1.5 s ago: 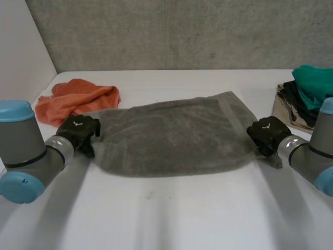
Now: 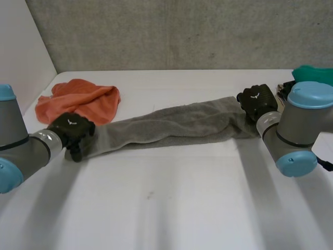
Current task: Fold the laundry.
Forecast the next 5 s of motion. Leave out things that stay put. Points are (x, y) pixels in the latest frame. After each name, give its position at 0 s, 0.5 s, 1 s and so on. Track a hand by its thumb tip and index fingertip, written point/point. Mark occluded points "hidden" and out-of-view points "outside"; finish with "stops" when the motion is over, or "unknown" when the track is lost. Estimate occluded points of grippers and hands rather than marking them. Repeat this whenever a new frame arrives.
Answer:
gray towel: (169, 127) (170, 127) (171, 127) (170, 125) (165, 115) (168, 101) (172, 87) (172, 127) (174, 127) (174, 126) (180, 142)
left robot hand: (78, 159)/(92, 134) (83, 153)/(95, 133) (88, 148)/(98, 133) (83, 145)/(96, 127) (54, 106)/(69, 93) (62, 95)/(75, 83) (79, 91)/(88, 79) (95, 154)/(105, 141) (108, 155)/(119, 137) (86, 116)/(93, 102) (76, 123)/(84, 110)
right robot hand: (250, 119)/(242, 107) (252, 121)/(244, 108) (253, 122)/(245, 110) (262, 120)/(253, 107) (305, 100)/(293, 86) (294, 94)/(284, 80) (270, 91)/(262, 77) (253, 147)/(244, 135) (255, 146)/(246, 133) (286, 121)/(276, 108) (290, 125)/(278, 113)

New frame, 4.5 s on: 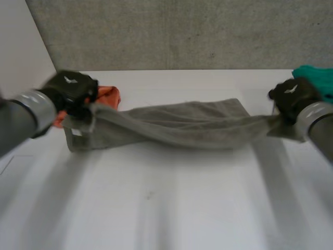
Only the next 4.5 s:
gray towel: (174, 126) (180, 142) (150, 92) (138, 82) (132, 90) (124, 89) (135, 92) (172, 108) (166, 53) (178, 108)
left robot hand: (86, 116)/(93, 102) (76, 123)/(84, 110) (75, 101)/(82, 88) (79, 91)/(89, 78) (86, 54)/(98, 38) outside outside (76, 61)/(83, 49) outside (71, 165)/(80, 154)
right robot hand: (286, 121)/(276, 108) (290, 125)/(278, 113) (272, 102)/(263, 89) (244, 112)/(236, 81) (205, 133)/(197, 92) (192, 141)/(189, 116) (216, 123)/(213, 113) (263, 76)/(256, 65) outside (305, 153)/(295, 144)

